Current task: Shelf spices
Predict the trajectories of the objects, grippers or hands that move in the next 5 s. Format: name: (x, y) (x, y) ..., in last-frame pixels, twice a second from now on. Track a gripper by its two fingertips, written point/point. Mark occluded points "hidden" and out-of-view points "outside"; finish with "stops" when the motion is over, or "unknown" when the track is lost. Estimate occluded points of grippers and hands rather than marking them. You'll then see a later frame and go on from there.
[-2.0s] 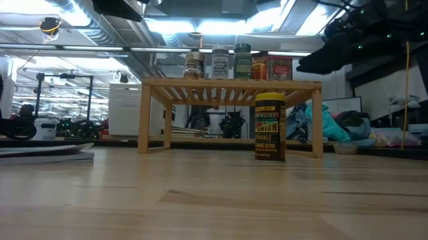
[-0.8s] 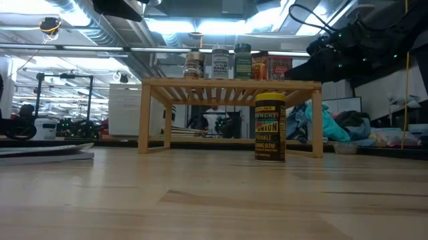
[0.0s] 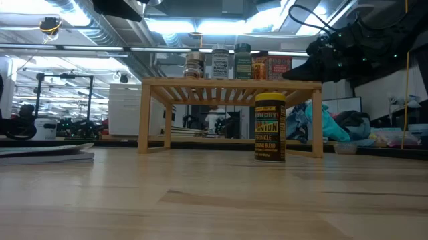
smoked paprika tin: (280, 69) (280, 69) (288, 56) (296, 43) (304, 31) (312, 29) (321, 39) (326, 59) (330, 71) (330, 60) (317, 46)
robot's right gripper: (284, 71)/(282, 77) (284, 69)/(282, 76) (286, 60)/(284, 68) (299, 40)/(295, 49) (313, 24)/(309, 36) (322, 23)/(318, 35) (328, 37)/(324, 48) (337, 55)/(330, 67) (341, 68)/(333, 81) (343, 53)/(333, 68) (330, 38)/(319, 56)

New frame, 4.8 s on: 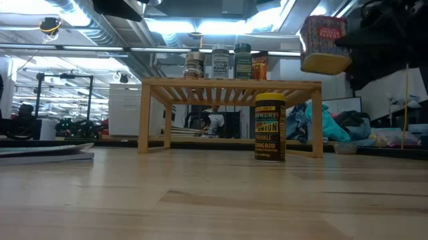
smoked paprika tin: (325, 45) (300, 47) (264, 47) (226, 49) (191, 69) (175, 94) (170, 119) (167, 130) stops
robot's right gripper: (336, 36)/(326, 54) (311, 39)/(301, 58) (275, 33)/(268, 54) (232, 45)/(231, 62) (193, 64)/(199, 77) (181, 89)/(188, 101) (176, 116)/(184, 125) (169, 119)/(183, 133) (164, 84)/(178, 109) (170, 3)/(179, 43) outside

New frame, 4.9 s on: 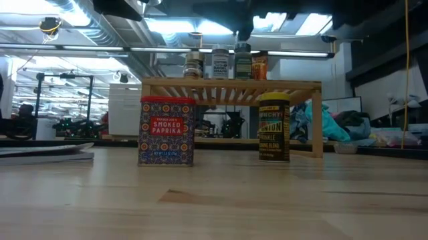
robot's left gripper: (141, 18)/(148, 2) (156, 24)/(169, 11) (161, 21)/(173, 21) (128, 19)/(136, 16) (108, 37)/(116, 35) (117, 45)/(124, 41) (131, 40)/(136, 33) (131, 41)/(136, 34) (130, 41)/(136, 35) (130, 41)/(136, 35) (126, 53)/(129, 50)
robot's right gripper: outside outside outside outside/(288, 5) (294, 26)/(300, 33) (302, 27)/(307, 37) (293, 45)/(302, 50) (279, 50)/(289, 56) (269, 58)/(279, 64) (270, 55)/(279, 61) (262, 57)/(270, 65)

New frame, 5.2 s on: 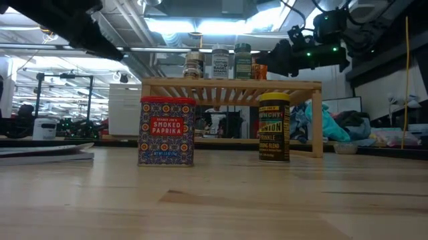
orange taco seasoning pouch: (259, 66) (259, 66) (259, 66) (259, 66) (260, 66) (267, 55) (280, 38) (301, 32) (319, 45) (334, 58) (337, 79)
robot's right gripper: (257, 57)/(264, 64) (254, 56)/(262, 64) (252, 67)/(259, 73) (255, 71)/(257, 73) (256, 73)/(258, 74) (265, 59)/(266, 60) (282, 30)/(283, 31) (302, 26)/(303, 27) (321, 43)/(322, 44) (336, 53)/(336, 56) (337, 73)/(336, 75)

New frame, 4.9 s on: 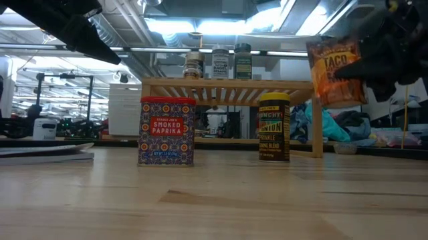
orange taco seasoning pouch: (336, 73) (342, 105) (346, 130) (346, 130) (346, 126) (347, 124) (351, 121) stops
robot's left gripper: (120, 63)/(121, 63) (120, 63)/(121, 63) (120, 63)/(121, 63) (120, 63)/(121, 63) (120, 63)/(121, 63) (120, 63)/(121, 63) (120, 63)/(121, 63) (120, 63)/(121, 63) (120, 63)/(121, 63) (120, 63)/(121, 63) (125, 59)/(130, 55)
robot's right gripper: (338, 68)/(337, 70) (334, 93)/(332, 97) (335, 99)/(331, 110) (333, 94)/(328, 104) (331, 93)/(326, 100) (329, 84)/(323, 93) (328, 84)/(323, 93) (326, 64)/(320, 76) (323, 11)/(323, 27) outside/(325, 16) outside/(325, 16)

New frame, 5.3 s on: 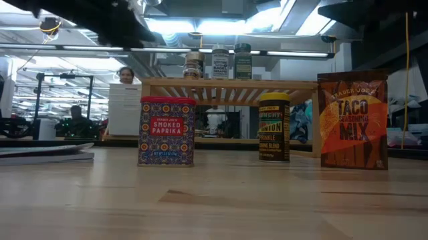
robot's left gripper: (144, 46)/(155, 41) (155, 52)/(164, 52) (157, 48)/(162, 47) (170, 62)/(172, 58) (180, 63)/(180, 58) (182, 60)/(181, 55) (184, 60)/(183, 54) (192, 66)/(191, 62) (198, 72)/(197, 68) (200, 67)/(199, 63) (202, 65)/(201, 60)
robot's right gripper: outside/(319, 2) outside/(308, 9) outside/(308, 10) outside/(307, 7) outside/(306, 10) (302, 31)/(304, 35) (305, 47)/(305, 48) stops

